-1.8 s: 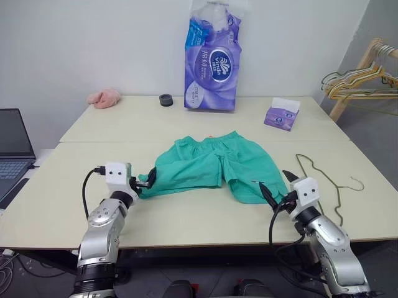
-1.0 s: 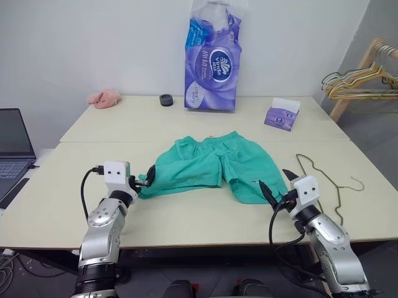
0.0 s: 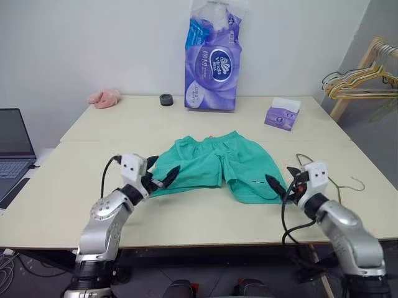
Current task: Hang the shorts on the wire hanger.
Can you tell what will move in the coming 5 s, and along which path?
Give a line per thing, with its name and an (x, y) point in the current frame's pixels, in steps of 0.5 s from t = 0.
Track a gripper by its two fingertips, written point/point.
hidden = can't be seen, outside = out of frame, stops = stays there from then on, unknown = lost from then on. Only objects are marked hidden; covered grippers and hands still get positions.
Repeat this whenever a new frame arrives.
green shorts: (218, 168) (212, 168) (209, 168) (185, 173) (172, 174) (170, 175) (169, 175) (167, 174) (158, 167) (154, 165) (152, 163)
olive green wire hanger: (326, 188) (320, 185) (316, 184) (312, 182) stops
left gripper: (159, 156)/(180, 166) (171, 149)/(191, 163) (172, 162)/(185, 181) (168, 146)/(178, 167) (170, 150)/(178, 171) (187, 192)/(190, 218) (193, 199)/(201, 224) (187, 201)/(189, 204) (168, 177)/(169, 179) (162, 174)/(162, 176) (163, 173)/(163, 176)
right gripper: (265, 174)/(287, 167) (264, 182)/(272, 178) (262, 186)/(264, 183) (209, 200)/(211, 198) (193, 201)/(197, 192) (216, 214)/(221, 191) (235, 223)/(241, 201) (243, 200)/(249, 179) (220, 182)/(221, 163) (208, 165)/(207, 159) (219, 150)/(219, 146)

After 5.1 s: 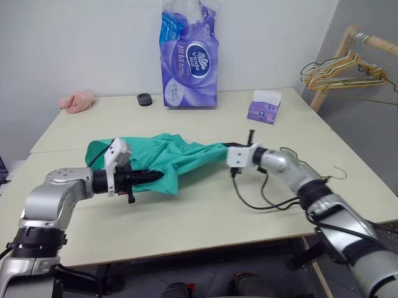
green shorts: (152, 162) (192, 171) (198, 179) (203, 183) (201, 182) (198, 184) (199, 183) (200, 183) (204, 183) (213, 112) (215, 112)
olive green wire hanger: (312, 181) (306, 179) (308, 178) (310, 178) (308, 178) (306, 178) (307, 178) (308, 178) (307, 178) (309, 177) (305, 172)
left gripper: (164, 173)/(164, 176) (184, 181)/(186, 184) (171, 174)/(175, 183) (163, 156)/(170, 168) (184, 171)/(193, 189) (192, 187)/(199, 206) (185, 188)/(192, 206) (190, 188)/(193, 204) (176, 190)/(177, 197) (185, 76)/(184, 80) (178, 102)/(177, 106)
right gripper: (223, 147)/(222, 143) (259, 166)/(259, 163) (254, 177)/(255, 172) (251, 182)/(252, 176) (248, 179)/(248, 174) (246, 178)/(246, 175) (246, 177)/(247, 173) (246, 180)/(247, 177) (252, 195)/(253, 190) (255, 83)/(256, 79) (248, 108)/(248, 104)

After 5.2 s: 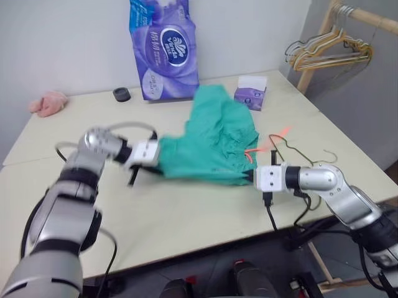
green shorts: (214, 145) (200, 189) (200, 201) (201, 210) (201, 211) (195, 213) (193, 214) stops
olive green wire hanger: (302, 169) (308, 173) (308, 173) (309, 173) (312, 174) (301, 170) (298, 171) (282, 161) (268, 143) (244, 140) (225, 143)
left gripper: (168, 171)/(167, 174) (149, 253)/(150, 256) (162, 241)/(157, 261) (181, 213)/(172, 247) (210, 152)/(216, 180) (231, 153)/(236, 183) (230, 154)/(236, 183) (212, 139)/(220, 164) (190, 122)/(200, 140) (190, 142)/(194, 162) (194, 159)/(197, 178)
right gripper: (243, 176)/(243, 172) (246, 214)/(245, 210) (258, 230)/(253, 210) (273, 232)/(266, 202) (290, 188)/(295, 187) (313, 183)/(316, 179) (308, 181)/(310, 178) (298, 163)/(300, 159) (286, 138)/(289, 135) (265, 135)/(267, 132) (249, 137)/(250, 133)

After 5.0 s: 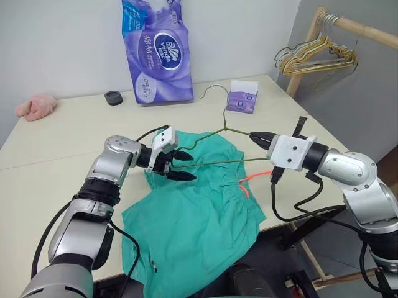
olive green wire hanger: (225, 143) (223, 147) (223, 155) (223, 164) (224, 174) (231, 166) (250, 160) (296, 171) (279, 181) (268, 175) (262, 161)
left gripper: (194, 159)/(197, 178) (195, 172)/(196, 176) (193, 176)/(194, 180) (191, 180)/(191, 184) (188, 184)/(189, 188) (189, 165)/(192, 174) (187, 143)/(192, 157) (178, 138)/(184, 150) (190, 147)/(195, 160) (189, 145)/(193, 158) (185, 141)/(191, 153)
right gripper: (249, 137)/(250, 133) (247, 138)/(248, 135) (249, 156)/(251, 149) (253, 176)/(256, 165) (256, 197)/(260, 181) (260, 192)/(262, 184) (274, 192)/(276, 189) (308, 212)/(310, 209) (289, 222)/(291, 219) (274, 214)/(276, 211) (266, 199)/(267, 197)

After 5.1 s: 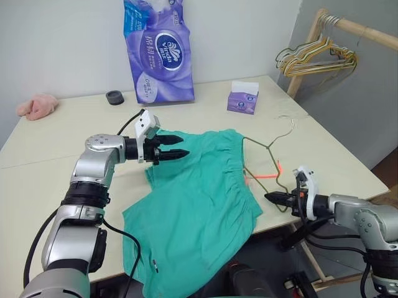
green shorts: (191, 212) (187, 211) (182, 214) (182, 216) (183, 216) (182, 215) (188, 212) (199, 209) (209, 206) (213, 207) (217, 204)
olive green wire hanger: (261, 158) (242, 151) (220, 148) (211, 157) (210, 161) (209, 153) (207, 147) (206, 147) (205, 147) (203, 164) (206, 169)
left gripper: (184, 140)/(190, 152) (185, 129)/(188, 148) (188, 124)/(187, 149) (187, 143)/(186, 164) (188, 162)/(188, 172) (187, 164)/(187, 167) (185, 161)/(184, 163) (183, 162)/(182, 164) (181, 163)/(180, 166) (177, 174)/(177, 177) (182, 175)/(182, 178)
right gripper: (264, 196)/(266, 194) (257, 185)/(259, 182) (248, 179)/(250, 174) (248, 181)/(250, 177) (251, 183)/(252, 176) (273, 186)/(280, 171) (282, 184)/(291, 169) (274, 180)/(280, 170) (267, 176)/(270, 172) (264, 180)/(266, 177) (252, 175)/(255, 169)

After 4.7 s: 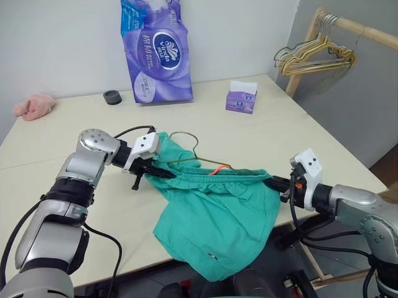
green shorts: (213, 207) (220, 202) (226, 202) (229, 201) (230, 201) (230, 201) (236, 201) (238, 201) (241, 197) (246, 184) (276, 165)
olive green wire hanger: (203, 168) (207, 170) (214, 176) (220, 175) (222, 174) (224, 174) (233, 170) (237, 169) (251, 158) (273, 135) (320, 104)
left gripper: (176, 175)/(175, 178) (186, 175)/(186, 178) (196, 180)/(196, 183) (201, 181)/(200, 183) (202, 180)/(202, 183) (193, 166)/(203, 179) (190, 152)/(197, 173) (192, 152)/(194, 175) (182, 127)/(188, 149) (175, 113)/(183, 133) (197, 114)/(205, 136)
right gripper: (262, 182)/(264, 179) (245, 170)/(249, 163) (240, 179)/(245, 160) (255, 186)/(261, 165) (254, 186)/(258, 172) (253, 186)/(255, 178) (260, 183)/(262, 179) (263, 184)/(265, 180) (273, 179)/(275, 176) (284, 168)/(286, 166) (322, 148)/(323, 145)

